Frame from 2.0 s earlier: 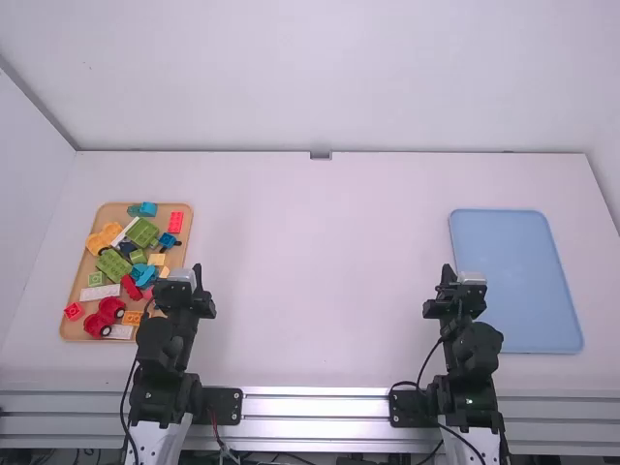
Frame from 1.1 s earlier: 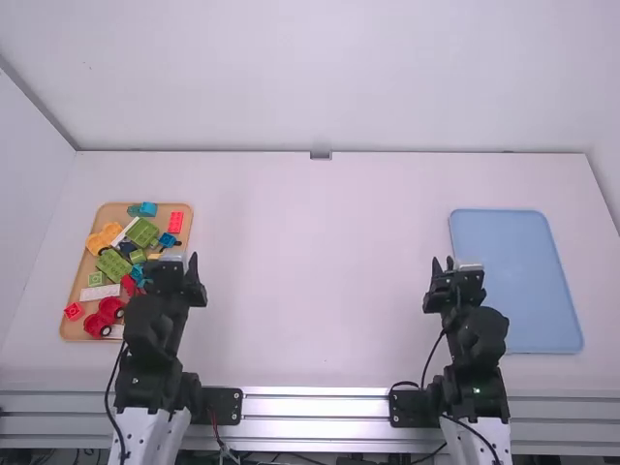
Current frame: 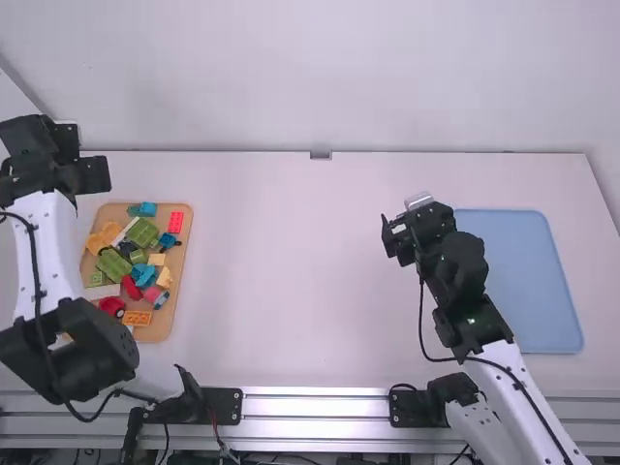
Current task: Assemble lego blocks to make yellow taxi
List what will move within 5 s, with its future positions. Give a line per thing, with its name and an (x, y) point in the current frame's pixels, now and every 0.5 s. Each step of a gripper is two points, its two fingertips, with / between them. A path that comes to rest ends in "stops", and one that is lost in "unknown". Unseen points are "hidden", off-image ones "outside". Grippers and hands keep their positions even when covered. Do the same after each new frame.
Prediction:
yellow wheeled car base: (104, 238) (104, 238) (104, 238) (104, 238) (104, 238) (105, 237) (108, 234) (110, 232) (110, 232) (109, 230) (113, 218)
robot's left gripper: (56, 174)/(101, 171) (29, 200)/(78, 205) (65, 227)/(99, 242) (83, 234)/(107, 250) (81, 237)/(101, 250) (87, 240)/(104, 253) (90, 239)/(108, 252) (89, 229)/(112, 243) (99, 230)/(120, 245) (102, 233)/(118, 243) (91, 224)/(110, 229)
robot's right gripper: (384, 215)/(423, 199) (368, 207)/(411, 185) (359, 208)/(400, 183) stops

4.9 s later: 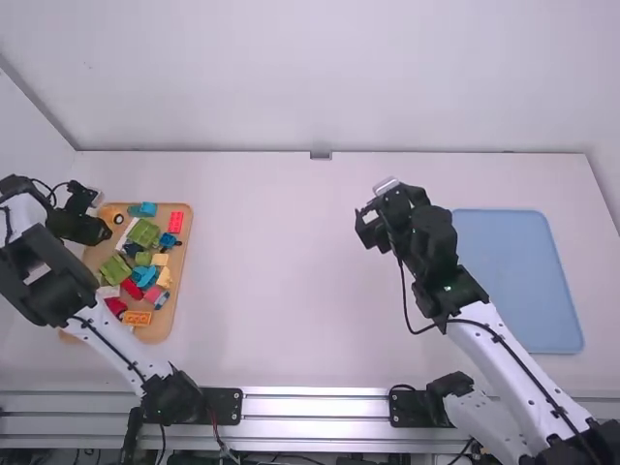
yellow wheeled car base: (104, 222) (150, 201) (217, 231) (283, 262) (310, 274) stops
robot's left gripper: (92, 228)/(110, 234) (131, 202)/(148, 215) (269, 240)/(272, 262) (300, 264)/(303, 284) (300, 263)/(303, 283) (296, 260)/(300, 295) (231, 206)/(254, 234) (144, 223)/(184, 230) (128, 256)/(162, 262) (140, 257)/(166, 266) (151, 271)/(173, 278)
robot's right gripper: (357, 210)/(398, 185) (358, 210)/(398, 186) (358, 214)/(397, 189) (358, 216)/(397, 191) (358, 214)/(397, 189) (358, 214)/(397, 188) (358, 213)/(398, 188) (358, 213)/(398, 188) (358, 210)/(398, 185) (357, 196)/(399, 170) (360, 190)/(403, 164)

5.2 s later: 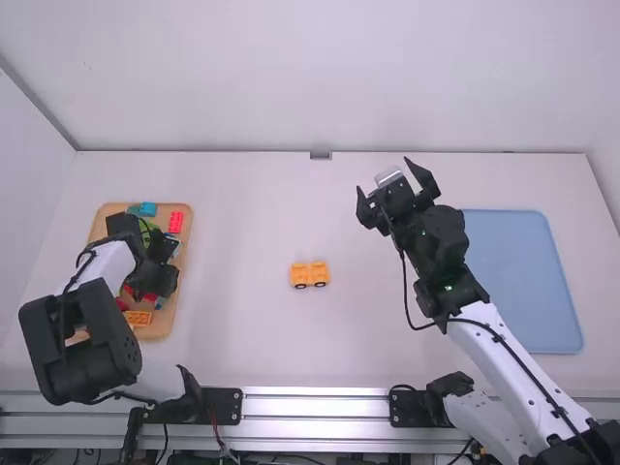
robot's left gripper: (158, 283)/(175, 288) (148, 287)/(169, 293) (151, 279)/(171, 286) (152, 274)/(166, 279) (154, 275)/(171, 280) (159, 279)/(175, 284) (159, 279)/(172, 283) (161, 279)/(174, 284) (161, 275)/(167, 276) (193, 219)/(199, 223) (280, 215)/(282, 222)
robot's right gripper: (359, 187)/(402, 160) (350, 189)/(393, 160) (350, 189)/(392, 160) (349, 189)/(392, 160) (349, 188)/(392, 160) (349, 188)/(392, 160) (349, 188)/(392, 160) (349, 189)/(392, 160) (335, 204)/(372, 169) (334, 193)/(370, 166) (316, 204)/(329, 189)

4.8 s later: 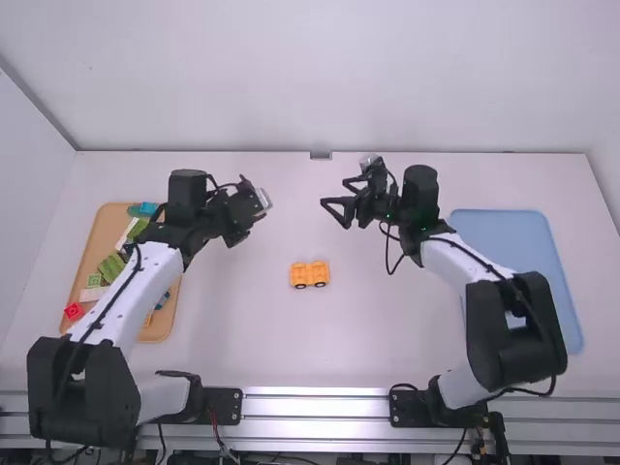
small yellow brick: hidden hidden hidden (306, 198) (305, 186) (305, 186) (351, 238) (354, 258) (355, 270) (352, 278) (356, 289)
robot's left gripper: (259, 206)/(262, 213) (299, 217)/(301, 224) (301, 217)/(303, 224) (304, 204)/(307, 210) (307, 189)/(311, 194) (296, 176)/(322, 204) (266, 170)/(298, 192) (252, 164)/(287, 184) (252, 168)/(286, 187) stops
robot's right gripper: (322, 201)/(343, 182) (305, 218)/(314, 208) (299, 220)/(307, 213) (298, 204)/(307, 197) (300, 186)/(307, 181) (301, 184)/(307, 179) (343, 230)/(352, 229) (342, 261)/(353, 262) (357, 259)/(363, 269) (358, 268)/(359, 279) (355, 259)/(362, 295)

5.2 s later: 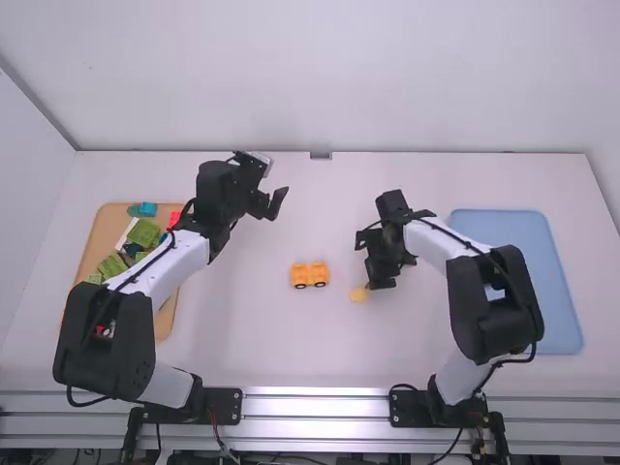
small yellow brick: (359, 294) (359, 293) (359, 293) (358, 293) (358, 293) (358, 293) (358, 293) (359, 292) (358, 295) (351, 262) (341, 253)
robot's left gripper: (252, 169)/(286, 188) (253, 174)/(286, 195) (275, 205)/(288, 241) (284, 219)/(289, 258) (290, 228)/(291, 269) (292, 229)/(292, 269) (292, 229)/(292, 270) (292, 229)/(292, 270) (292, 230)/(292, 270) (305, 248)/(305, 285) (308, 255)/(308, 290)
robot's right gripper: (357, 249)/(367, 284) (346, 227)/(377, 248) (350, 252)/(369, 223) (363, 295)/(353, 259) (363, 302)/(357, 264) (357, 314)/(351, 285) (356, 303)/(352, 282) (360, 300)/(358, 285) (355, 300)/(353, 290) (352, 262)/(352, 252) (338, 262)/(339, 252)

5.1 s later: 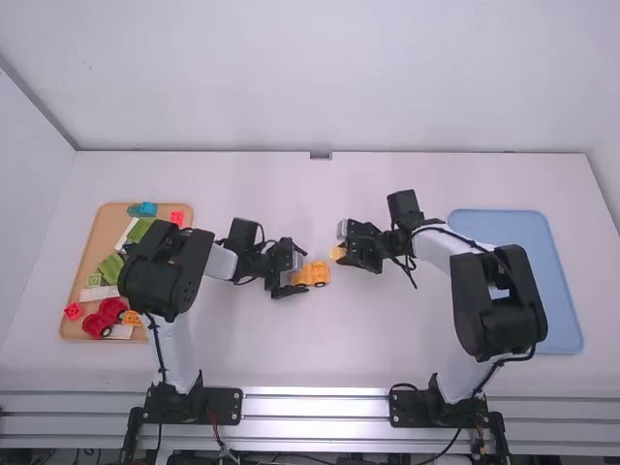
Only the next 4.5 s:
small yellow brick: (339, 253) (329, 259) (320, 270) (322, 274) (322, 273) stops
robot's left gripper: (307, 255)/(308, 289) (308, 264)/(309, 285) stops
robot's right gripper: (338, 260)/(339, 250) (326, 264)/(326, 254) (320, 275)/(322, 265) (323, 280)/(324, 270) (322, 278)/(323, 268) (320, 281)/(321, 271) (318, 279)/(318, 269) stops

